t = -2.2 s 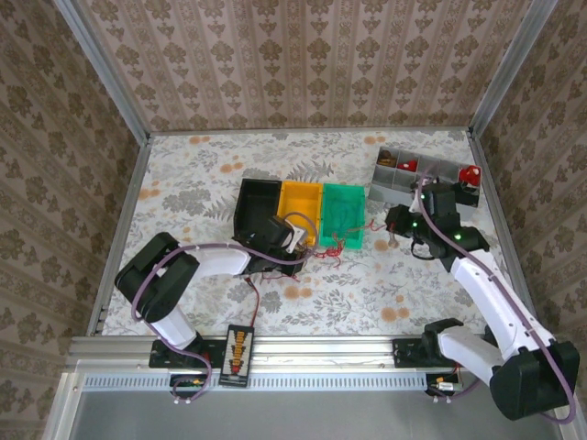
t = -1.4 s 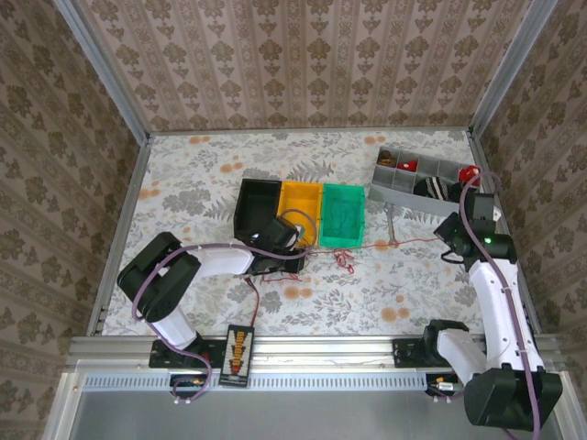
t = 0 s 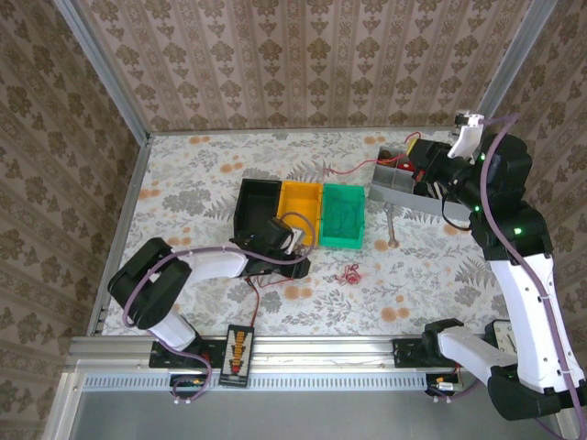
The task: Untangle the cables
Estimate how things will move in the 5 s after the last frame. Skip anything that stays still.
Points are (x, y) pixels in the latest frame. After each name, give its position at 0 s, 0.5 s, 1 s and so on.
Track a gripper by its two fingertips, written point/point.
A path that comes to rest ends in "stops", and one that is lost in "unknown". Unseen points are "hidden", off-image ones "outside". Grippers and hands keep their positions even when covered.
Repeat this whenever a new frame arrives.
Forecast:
thin red cable: (371, 161) (327, 176) (317, 183) (307, 193) (297, 202) (297, 203) (298, 203) (300, 202) (302, 200) stops
knotted red cable: (349, 275) (355, 285) stops
robot's left gripper: (291, 263)/(305, 268) (270, 248)/(291, 257) (204, 245)/(231, 233) (194, 256)/(221, 242) (196, 256)/(222, 242) (203, 255)/(229, 242) (204, 255)/(231, 242) (207, 256)/(233, 244) (221, 243)/(247, 232) (268, 203)/(285, 197) (286, 198)/(290, 197)
robot's right gripper: (412, 141)/(413, 141) (387, 151)/(387, 151) (375, 149)/(376, 149) (346, 159)/(347, 159) (331, 172)/(331, 171) (310, 188)/(311, 188) (298, 200)/(299, 199) (329, 184)/(330, 184) (340, 189)/(341, 189) (341, 193)/(341, 193) (344, 194)/(345, 194)

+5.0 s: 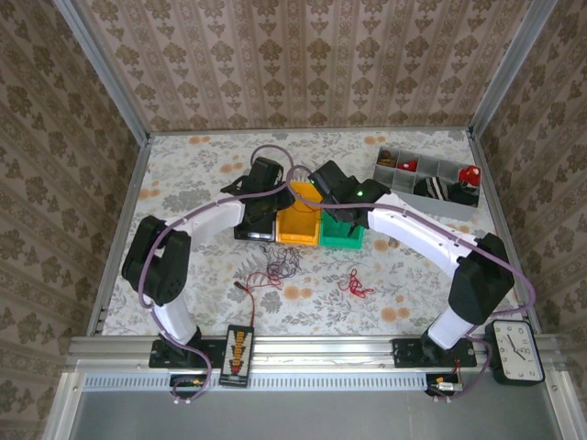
thin red cable: (305, 202) (308, 205) (309, 205) (304, 201) (301, 196) (300, 192) (296, 193) (290, 197) (293, 201) stops
robot's left gripper: (286, 198)/(290, 197) (301, 207)/(301, 207) (302, 208)/(302, 208) (292, 193)/(315, 187) (274, 196)/(302, 184) (243, 204)/(271, 190) (217, 220)/(246, 203) (217, 230)/(246, 214) stops
robot's right gripper: (344, 194)/(345, 194) (343, 192)/(344, 191) (334, 193)/(334, 193) (333, 193)/(334, 193) (337, 186)/(338, 186) (342, 177)/(343, 177) (326, 182)/(326, 182) (309, 191)/(309, 191) (300, 203)/(301, 203) (299, 195)/(308, 190) (300, 188)/(313, 183)

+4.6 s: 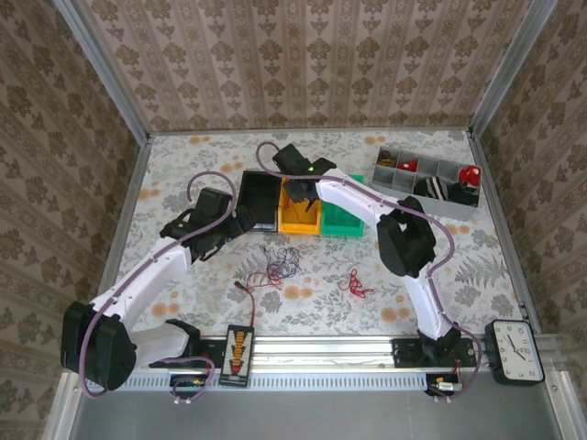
thin red cable: (295, 203) (295, 202) (295, 202) (297, 204) (303, 208) (306, 208) stops
black bin: (260, 201) (260, 201) (260, 201) (260, 201) (264, 203) (267, 207) (270, 212) stops
yellow bin: (300, 203) (300, 203) (300, 203) (301, 203) (305, 204) (309, 206) (312, 209) stops
green bin: (343, 205) (343, 205) (343, 205) (344, 205) (347, 205) (351, 205) (354, 206) stops
robot's left gripper: (217, 235)/(246, 219) (221, 233)/(249, 217) (222, 234)/(250, 218) (222, 234)/(250, 218) (223, 234)/(251, 219) (224, 235)/(252, 219) (228, 235)/(256, 220) (229, 230)/(258, 216) (247, 233)/(273, 226) (249, 231)/(273, 223) (243, 232)/(267, 222)
robot's right gripper: (299, 191)/(310, 185) (296, 186)/(309, 182) (279, 183)/(289, 181) (284, 185)/(285, 184) (293, 194)/(293, 193) (303, 203)/(304, 203) (304, 201)/(310, 200) (315, 187)/(329, 185) (333, 233)/(346, 231) (306, 237)/(320, 234) (302, 233)/(310, 230)

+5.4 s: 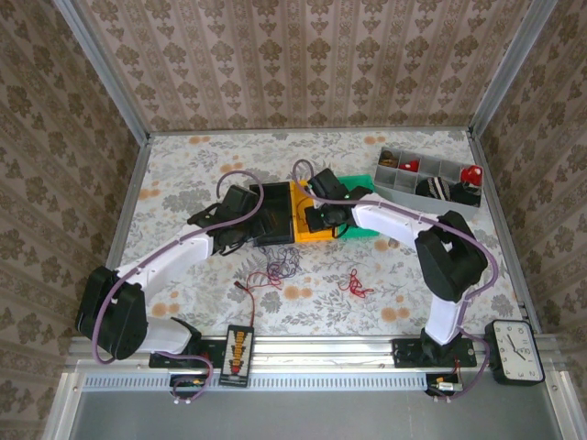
robot's left gripper: (243, 233)/(267, 223) (244, 234)/(268, 224) (247, 236)/(271, 226) (248, 234)/(272, 223) (249, 232)/(273, 222) (257, 234)/(282, 227) (265, 230)/(291, 229) (282, 230)/(307, 237) (291, 237)/(315, 247) (290, 241)/(314, 251) (298, 240)/(321, 251)
robot's right gripper: (312, 221)/(314, 221) (307, 217)/(309, 216) (305, 221)/(311, 219) (309, 194)/(321, 192) (329, 211)/(342, 209) (349, 263)/(360, 263) (349, 273)/(356, 273) (350, 269)/(350, 269) (349, 266)/(361, 266) (356, 286)/(361, 286) (356, 266)/(357, 266)

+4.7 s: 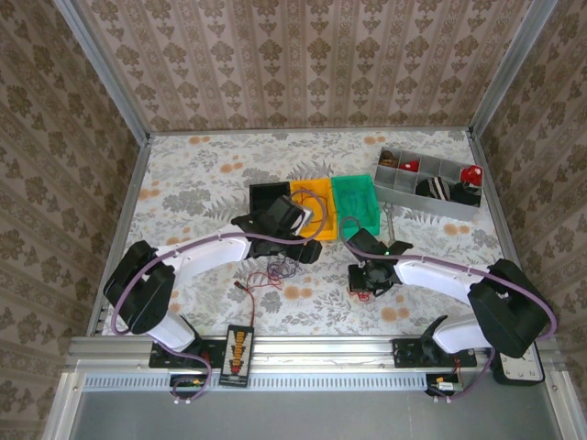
knotted red cable: (360, 291) (355, 265) (327, 216) (323, 214) (319, 212) stops
looped red cable: (263, 280) (263, 280) (263, 280) (263, 280) (263, 280) (272, 277) (286, 273) (293, 259) (295, 252) (293, 251) (289, 244)
thin purple cable: (283, 262) (283, 262) (283, 262) (283, 262) (283, 262) (287, 263) (294, 265) (301, 255) (302, 255) (301, 262) (296, 264)
robot's left gripper: (291, 241)/(315, 251) (306, 242)/(326, 254) (243, 221)/(271, 220) (223, 259)/(250, 256) (245, 279)/(268, 287) (255, 283)/(271, 291) (282, 282)/(282, 282) (293, 261)/(293, 262) (296, 259)/(296, 259) (296, 260)/(296, 260) (285, 246)/(286, 246)
robot's right gripper: (357, 284)/(358, 284) (349, 257)/(350, 257) (324, 207)/(325, 208) (309, 188)/(319, 190) (317, 198)/(327, 201) (321, 195)/(331, 198) (324, 197)/(334, 199) (326, 199)/(336, 202) (316, 245)/(332, 249) (305, 260)/(321, 262) (317, 268)/(325, 269)

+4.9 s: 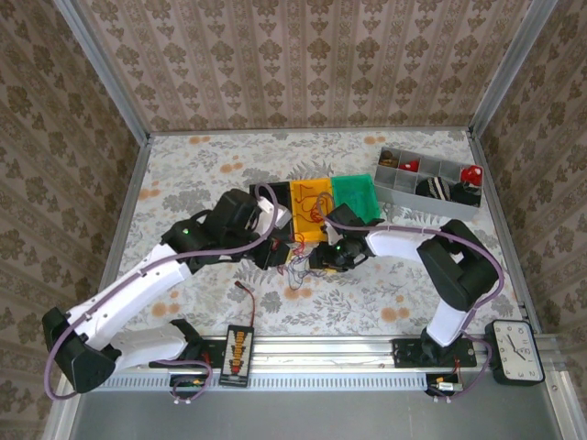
looped red cable: (293, 249) (277, 225) (274, 215) (284, 222) (261, 203) (260, 192) (296, 194) (316, 204) (317, 214) hidden (319, 209)
thin purple cable: (299, 267) (285, 252) (278, 247) (286, 257) (312, 269) (337, 278) (345, 280) (345, 280) (345, 280) (346, 278) (350, 277)
robot's left gripper: (290, 253)/(290, 254) (259, 212)/(259, 212) (271, 223)/(271, 223) (282, 237)/(282, 237) (258, 215)/(258, 215) (233, 186)/(233, 186) (294, 185)/(295, 185) (320, 197)/(320, 197) (322, 182)/(344, 189) (327, 238)/(342, 252) (332, 269)/(343, 286)
robot's right gripper: (312, 267)/(323, 269) (347, 275)/(351, 275) (298, 251)/(318, 242) (275, 238)/(289, 225) (321, 243)/(322, 243) (377, 266)/(378, 266) (377, 266)/(378, 266) (377, 265)/(378, 266) (375, 263)/(376, 264) (369, 259)/(371, 259) (375, 256)/(376, 256)

